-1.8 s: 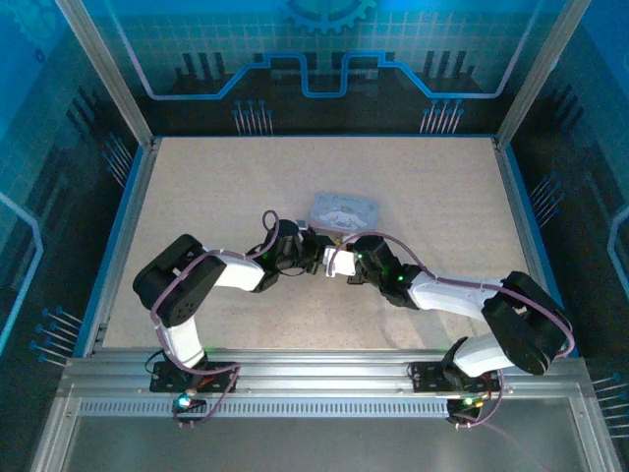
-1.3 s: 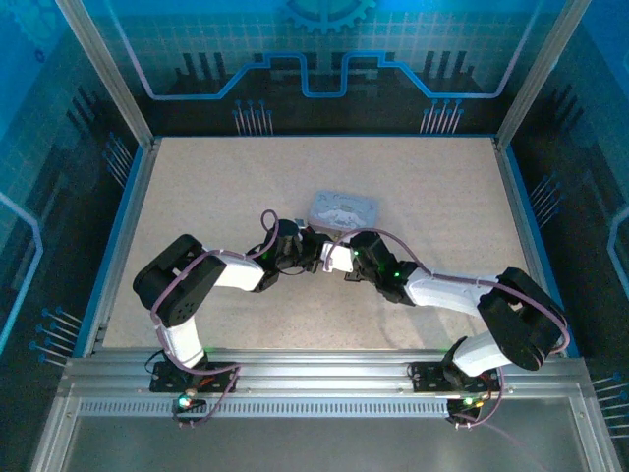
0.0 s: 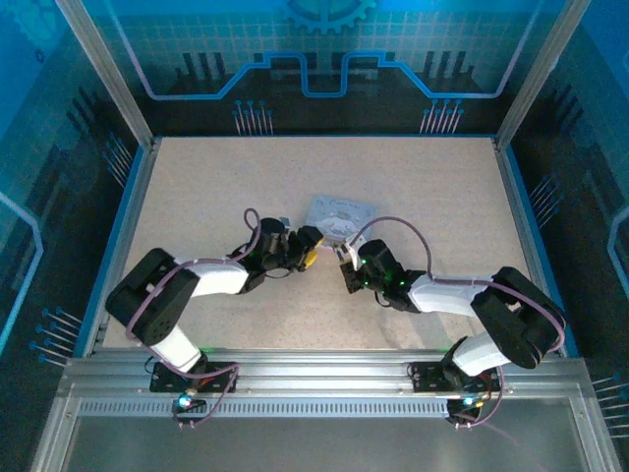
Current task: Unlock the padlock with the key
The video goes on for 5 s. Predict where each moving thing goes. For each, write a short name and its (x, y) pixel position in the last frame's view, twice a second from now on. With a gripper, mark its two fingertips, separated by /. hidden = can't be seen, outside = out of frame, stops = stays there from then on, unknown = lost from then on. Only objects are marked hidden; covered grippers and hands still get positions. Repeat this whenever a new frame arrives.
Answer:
small silver key: hidden (350, 265) (350, 269) (342, 271) (337, 267) stops
robot's left gripper: (316, 253)/(324, 238) (286, 221)/(309, 208) (301, 211)/(327, 210) (300, 219)/(325, 219) (295, 223)/(320, 223) (292, 227)/(317, 227) stops
robot's right gripper: (344, 264)/(344, 264) (350, 268)/(350, 268) (352, 271)/(352, 271) (353, 263)/(363, 264) (353, 241)/(364, 241) (353, 239)/(366, 238) (347, 252)/(359, 252) (339, 250)/(349, 251) (337, 248)/(345, 249) stops

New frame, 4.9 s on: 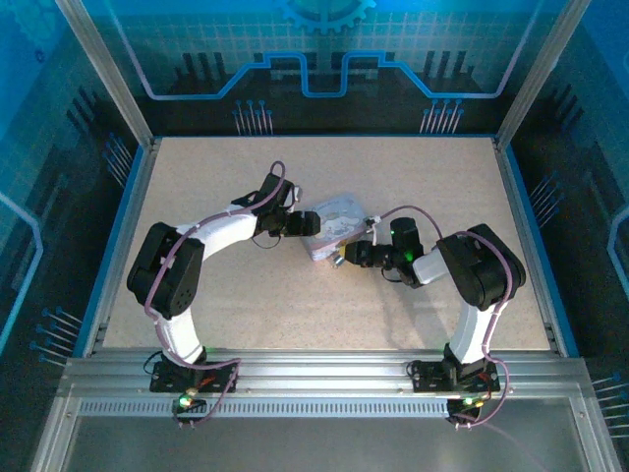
small blue padlock: (338, 259) (343, 254) (347, 250) (352, 246) (361, 262) (359, 292) (356, 300) stops
small silver key: (333, 265) (338, 261) (343, 257) (348, 253) (357, 272) (356, 302) (352, 310) stops
robot's left gripper: (291, 229)/(315, 228) (290, 230)/(314, 229) (289, 230)/(314, 229) (286, 231)/(313, 230) (267, 213)/(298, 211) (253, 210)/(285, 209) (250, 210)/(283, 209) (229, 200)/(264, 198) (204, 197)/(243, 198) (198, 213)/(234, 211) (205, 215)/(239, 215)
robot's right gripper: (340, 251)/(343, 251) (342, 253)/(342, 253) (348, 249)/(348, 249) (359, 240)/(359, 240) (368, 247)/(368, 247) (363, 292)/(363, 292) (355, 290)/(360, 291) (376, 247)/(391, 245) (419, 230)/(455, 232) (422, 241)/(458, 242) (409, 227)/(443, 224)

